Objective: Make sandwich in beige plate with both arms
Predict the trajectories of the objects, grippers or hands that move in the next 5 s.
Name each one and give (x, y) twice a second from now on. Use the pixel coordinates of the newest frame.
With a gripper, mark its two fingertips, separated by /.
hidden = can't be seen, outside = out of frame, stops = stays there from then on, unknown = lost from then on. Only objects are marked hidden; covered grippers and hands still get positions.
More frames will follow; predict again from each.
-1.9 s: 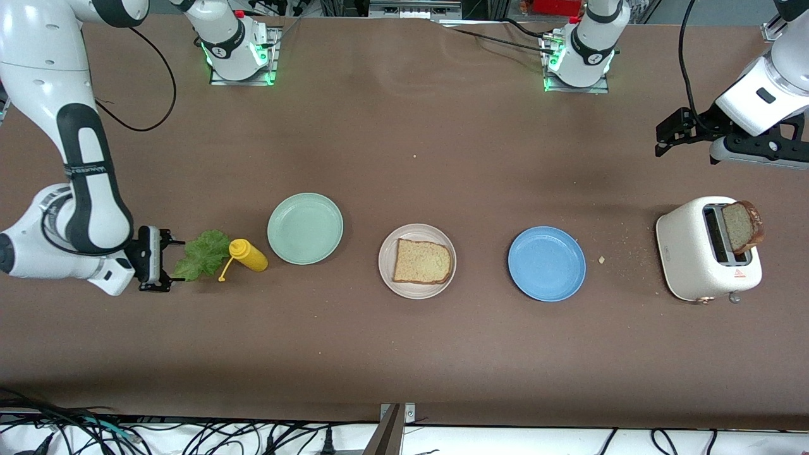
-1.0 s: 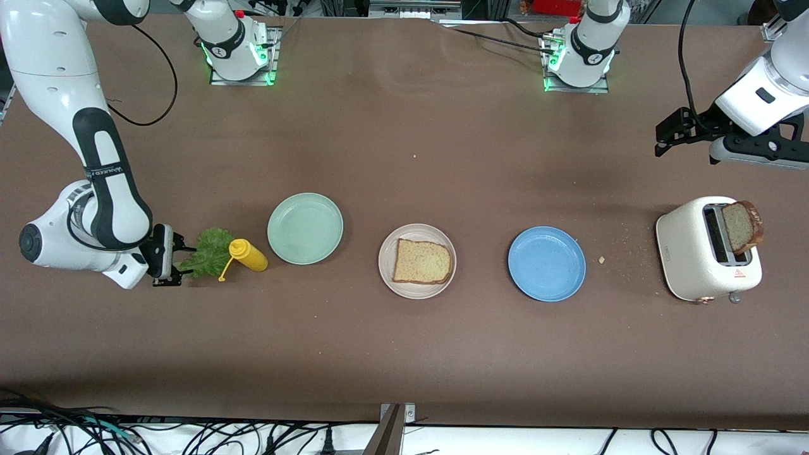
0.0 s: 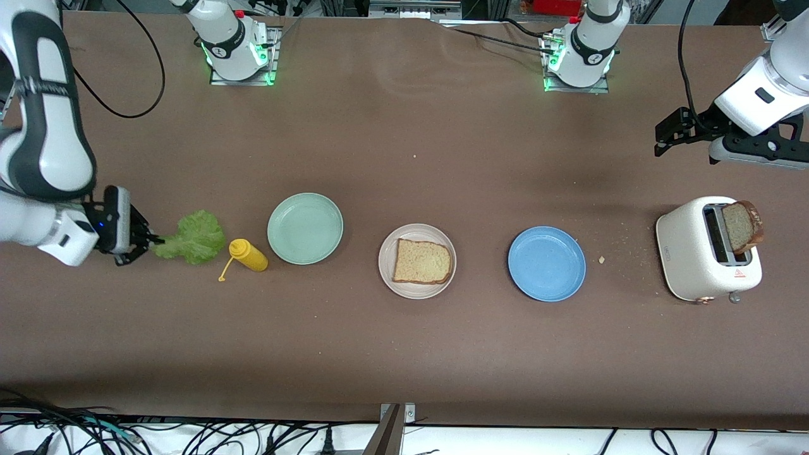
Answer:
green lettuce leaf: (193, 238) (235, 228) (276, 219) (337, 248) (404, 294) (419, 292) (425, 281) (425, 275) (424, 271) stops
robot's right gripper: (161, 241)/(161, 240) (136, 200)/(136, 199) (219, 203)/(219, 202) (303, 240)/(304, 239) (373, 282)/(374, 281) (400, 282)/(400, 281) (400, 274)/(400, 273) (403, 260)/(403, 259) (395, 255)/(395, 255) (402, 252)/(404, 248) (390, 264)/(407, 239)

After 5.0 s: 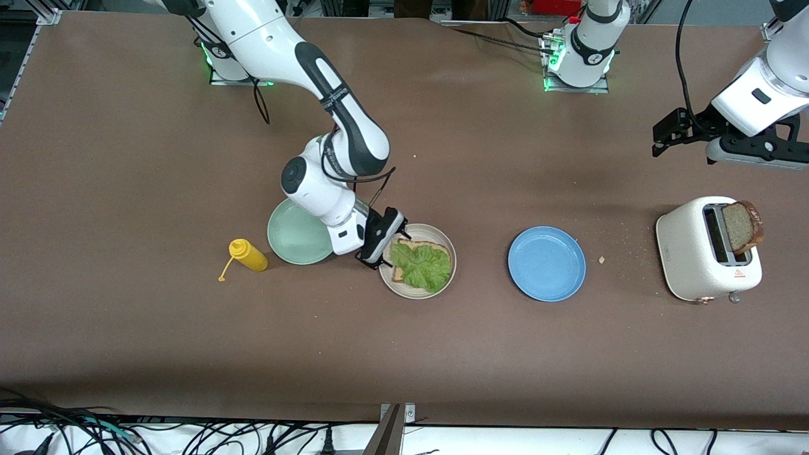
bread slice with dark crust: (740, 227) (740, 227) (740, 227) (740, 227) (740, 227) (739, 227) (743, 222) (735, 215) (648, 210) (552, 216) (493, 236)
robot's left gripper: (656, 152)/(706, 159) (685, 163)/(734, 165) (727, 188)/(776, 187) (735, 219)/(779, 219) (732, 231)/(774, 230) (732, 224)/(749, 223) (747, 216)/(751, 216) (758, 198)/(763, 199) (681, 201)/(685, 202) (545, 198)/(548, 199) (484, 242)/(486, 243)
robot's right gripper: (390, 264)/(407, 239) (337, 270)/(359, 240) (261, 263)/(286, 232) (211, 230)/(245, 209) (105, 191)/(154, 180) (61, 156)/(113, 157) (60, 142)/(113, 145) (51, 146)/(104, 150) (46, 149)/(100, 153) stops

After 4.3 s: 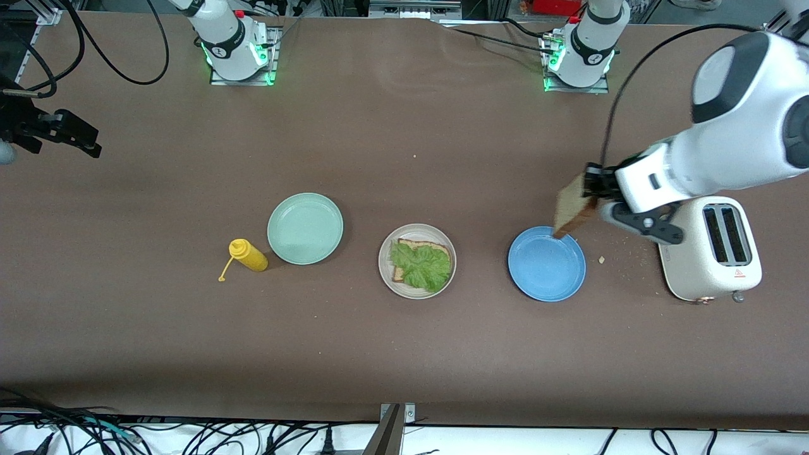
bread slice with dark crust: (575, 207) (517, 228) (459, 248) (419, 261) stops
robot's left gripper: (590, 192)/(593, 193) (504, 222)/(506, 223) (459, 261)/(461, 261) (431, 253)/(432, 253) (431, 251)/(435, 255) (448, 258)/(460, 269) (468, 250)/(484, 266) (528, 237)/(549, 255) (587, 207)/(625, 226) (631, 169)/(680, 181) (644, 160)/(696, 168)
robot's right gripper: (41, 149)/(96, 153) (42, 149)/(97, 153) (50, 150)/(106, 152) (56, 154)/(110, 157) (67, 154)/(120, 156) (72, 158)/(124, 159) (77, 159)/(129, 160) stops

